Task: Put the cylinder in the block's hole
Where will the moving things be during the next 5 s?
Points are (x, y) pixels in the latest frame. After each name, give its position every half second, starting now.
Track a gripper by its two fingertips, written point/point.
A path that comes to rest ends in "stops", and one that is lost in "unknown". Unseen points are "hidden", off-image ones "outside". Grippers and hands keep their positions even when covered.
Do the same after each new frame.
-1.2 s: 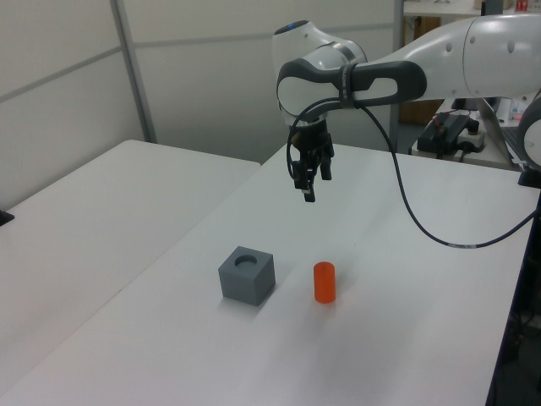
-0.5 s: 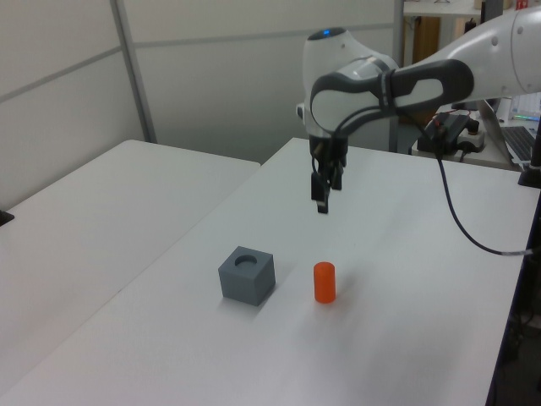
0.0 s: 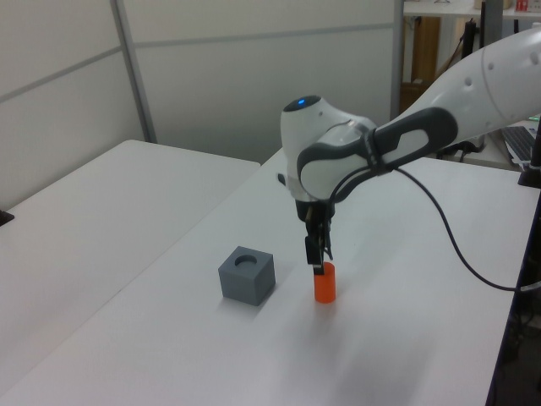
orange cylinder: (325, 282) (325, 282) (315, 271) (271, 236) (250, 239) (247, 245) (247, 250) stops
gripper: (326, 247)/(320, 273) (327, 261)/(325, 285) (319, 260)/(318, 275) (275, 213)/(267, 224) (256, 227)/(248, 238) (253, 235)/(245, 246) (254, 237)/(246, 248) (258, 231)/(247, 249) (292, 196)/(278, 217) (315, 181)/(300, 201) (319, 183)/(304, 204)

